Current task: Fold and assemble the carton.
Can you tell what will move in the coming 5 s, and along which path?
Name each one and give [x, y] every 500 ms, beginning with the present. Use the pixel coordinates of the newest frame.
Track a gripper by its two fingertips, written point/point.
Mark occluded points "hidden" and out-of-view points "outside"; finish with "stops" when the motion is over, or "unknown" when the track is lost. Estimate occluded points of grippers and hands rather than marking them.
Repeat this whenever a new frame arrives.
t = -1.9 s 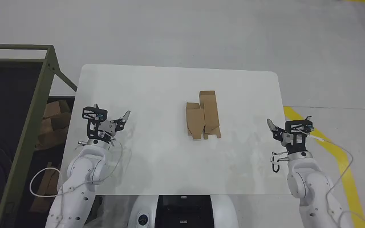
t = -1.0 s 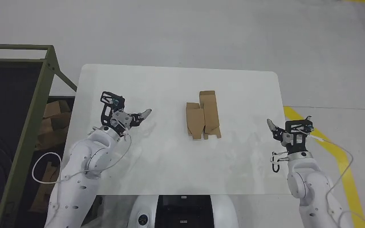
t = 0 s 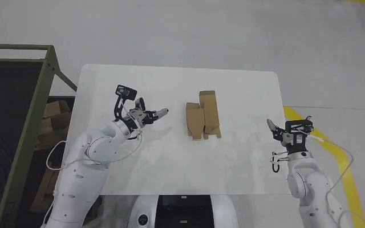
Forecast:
brown cardboard carton: [204, 117] [204, 117] [204, 117] [204, 117] [204, 117] [204, 117] [204, 117] [205, 117] [205, 112] [205, 106] [201, 102]
robot's left gripper: [143, 102]/[168, 112] [159, 112]/[179, 112] [158, 114]/[178, 112] [169, 117]/[187, 110] [180, 116]/[194, 112] [183, 118]/[194, 114] [187, 118]/[196, 115] [191, 116]/[196, 115] [195, 111]/[195, 111] [193, 106]/[193, 106] [187, 100]/[187, 100]
robot's right gripper: [265, 120]/[304, 116] [265, 120]/[304, 116] [265, 120]/[304, 116] [265, 120]/[304, 116] [265, 120]/[304, 116] [265, 120]/[304, 116] [265, 120]/[304, 116] [265, 120]/[304, 116] [264, 120]/[302, 116] [258, 117]/[287, 113] [258, 118]/[283, 113]

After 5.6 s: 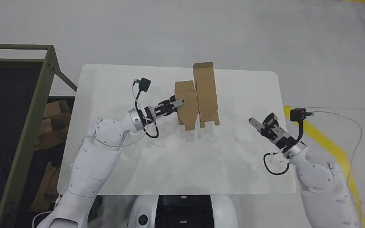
brown cardboard carton: [197, 98] [197, 97] [199, 99] [202, 101] [204, 102] [206, 104] [207, 104] [208, 105] [206, 108] [200, 112] [194, 116]
robot's left gripper: [183, 101]/[183, 101] [182, 100]/[183, 100] [184, 102]/[184, 102] [187, 104]/[187, 104] [188, 106]/[188, 106] [189, 107]/[189, 107] [190, 107]/[190, 108] [188, 106]/[190, 107] [171, 100]/[175, 106] [174, 97]/[172, 100] [173, 95]/[171, 97]
robot's right gripper: [249, 120]/[264, 115] [254, 116]/[261, 109] [248, 119]/[255, 111] [231, 122]/[233, 111] [221, 119]/[221, 111] [216, 118]/[216, 113] [214, 117]/[214, 115] [215, 116]/[215, 116] [214, 120]/[214, 120] [206, 127]/[206, 127] [204, 127]/[204, 127]

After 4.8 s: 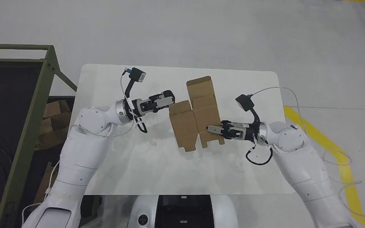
brown cardboard carton: [197, 115] [192, 118] [190, 120] [189, 120] [189, 119] [188, 118] [184, 107] [180, 97] [179, 89] [177, 82] [178, 82]
robot's left gripper: [174, 97]/[172, 100] [176, 94]/[173, 97] [184, 94]/[183, 97] [189, 96]/[189, 98] [190, 97]/[190, 97] [187, 94]/[187, 94] [175, 77]/[175, 77] [170, 72]/[170, 72] [161, 61]/[161, 61] [161, 60]/[161, 60] [165, 62]/[165, 62]
robot's right gripper: [206, 127]/[206, 127] [202, 130]/[202, 130] [201, 131]/[201, 131] [200, 132]/[200, 131] [200, 132]/[200, 131] [204, 134]/[201, 125] [225, 129]/[217, 117] [226, 129]/[217, 118] [222, 131]/[211, 120] [207, 121]/[202, 116] [201, 118]/[198, 115]

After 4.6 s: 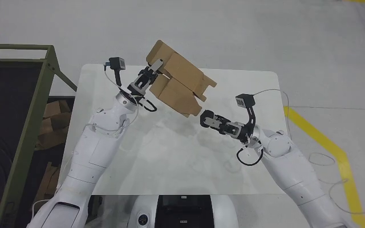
brown cardboard carton: [177, 80] [179, 82] [180, 83] [181, 85] [181, 85] [185, 85] [190, 84] [192, 85] [185, 89] [182, 89] [182, 88]
robot's left gripper: [162, 60]/[162, 60] [165, 62]/[165, 62] [166, 63]/[166, 63] [166, 64]/[166, 64] [166, 65]/[166, 65] [165, 69]/[165, 69] [166, 72]/[166, 72] [169, 72]/[169, 72] [168, 71]/[168, 71] [166, 69]/[166, 69] [166, 68]/[166, 68]
robot's right gripper: [205, 120]/[201, 116] [200, 118]/[198, 115] [199, 117]/[197, 116] [197, 117]/[196, 116] [198, 116]/[198, 116] [208, 110]/[208, 109] [219, 104]/[219, 104] [219, 105]/[219, 105] [222, 108]/[216, 105] [217, 118]/[211, 113] [206, 122]/[201, 118]

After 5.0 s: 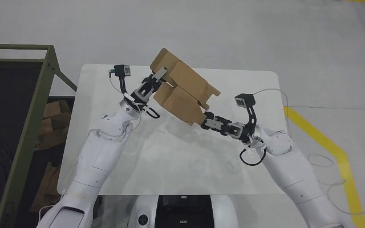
brown cardboard carton: [182, 88] [182, 88] [182, 89] [187, 88] [192, 87] [198, 88] [210, 91] [211, 97] [207, 103] [200, 111] [197, 117]
robot's left gripper: [166, 68]/[166, 68] [166, 69]/[166, 69] [166, 68]/[166, 68] [166, 70]/[166, 70] [168, 74]/[168, 74] [171, 75]/[170, 75] [165, 73]/[163, 72] [155, 67]/[152, 67] [163, 91]/[152, 93] [157, 98]/[137, 97] [161, 103]/[142, 102]
robot's right gripper: [206, 122]/[201, 118] [201, 121]/[196, 119] [196, 118]/[195, 118] [205, 111]/[205, 111] [220, 104]/[220, 104] [221, 105]/[221, 105] [223, 105]/[223, 105] [221, 107]/[221, 107] [218, 113]/[217, 113] [212, 125]/[212, 125] [212, 125]/[211, 125]

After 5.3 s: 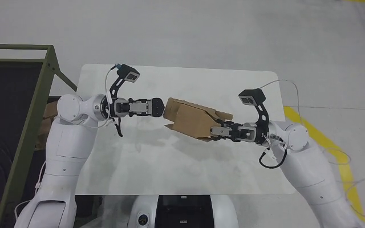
brown cardboard carton: [195, 119] [194, 121] [192, 123] [191, 123] [189, 122] [186, 119] [182, 116] [181, 113] [181, 109] stops
robot's left gripper: [164, 108]/[146, 108] [169, 116]/[150, 116] [175, 120]/[158, 121] [181, 122]/[164, 124] [183, 122]/[177, 124] [181, 122]/[181, 123] [180, 120]/[180, 120] [174, 114]/[174, 114] [175, 110]/[175, 110] stops
robot's right gripper: [210, 130]/[210, 130] [210, 131]/[209, 131] [208, 133]/[208, 133] [205, 133]/[205, 133] [205, 131]/[204, 131] [204, 132]/[204, 132] [223, 132]/[204, 124] [247, 135]/[221, 115] [245, 133]/[221, 115] [212, 126]/[209, 123] [209, 123]/[209, 123]

